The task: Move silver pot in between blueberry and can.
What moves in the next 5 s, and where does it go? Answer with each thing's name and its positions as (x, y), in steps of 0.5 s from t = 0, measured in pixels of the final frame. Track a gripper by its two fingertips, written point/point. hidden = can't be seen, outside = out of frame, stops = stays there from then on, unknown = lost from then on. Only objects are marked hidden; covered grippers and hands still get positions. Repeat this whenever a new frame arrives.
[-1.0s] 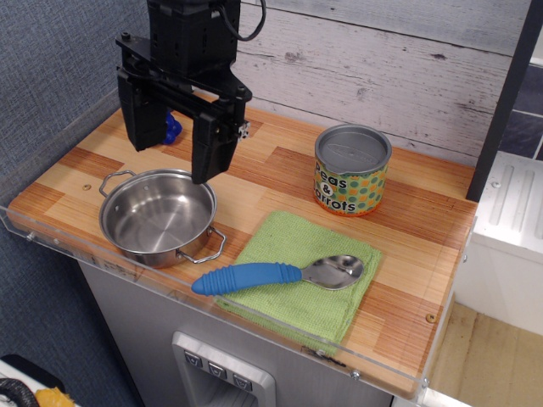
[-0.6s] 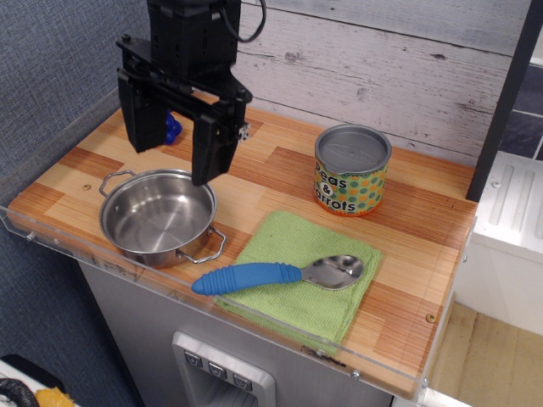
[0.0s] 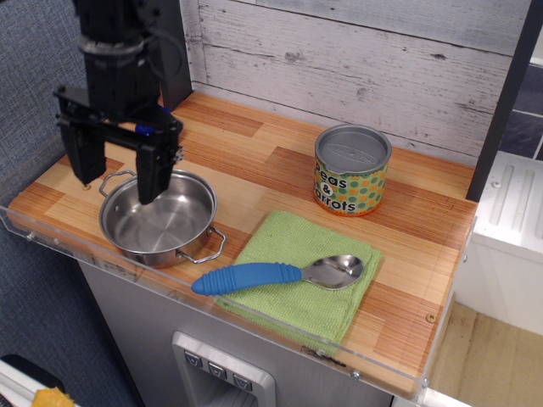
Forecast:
silver pot: (160, 218) (160, 218) (160, 218) (160, 218) (168, 224) (159, 210) (153, 183) (180, 156) (221, 147) (243, 144) (257, 149)
black gripper: (90, 180)/(150, 200) (82, 204)/(141, 213) (88, 219)/(144, 225) (95, 235)/(140, 241) (109, 242)/(123, 244) (99, 225)/(113, 228) (95, 207)/(109, 209) (127, 184)/(140, 180) (171, 168)/(183, 165) (193, 163)/(204, 159) (206, 162)/(218, 159)

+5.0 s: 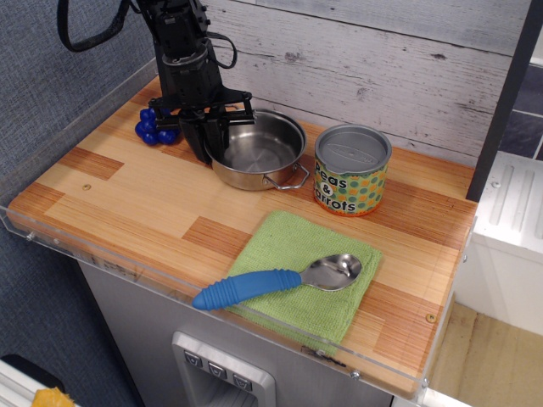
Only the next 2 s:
black gripper: (206, 162)/(218, 159) (189, 150)/(228, 151) (165, 130)/(217, 132) (122, 102)/(182, 109) (68, 94)/(130, 104)

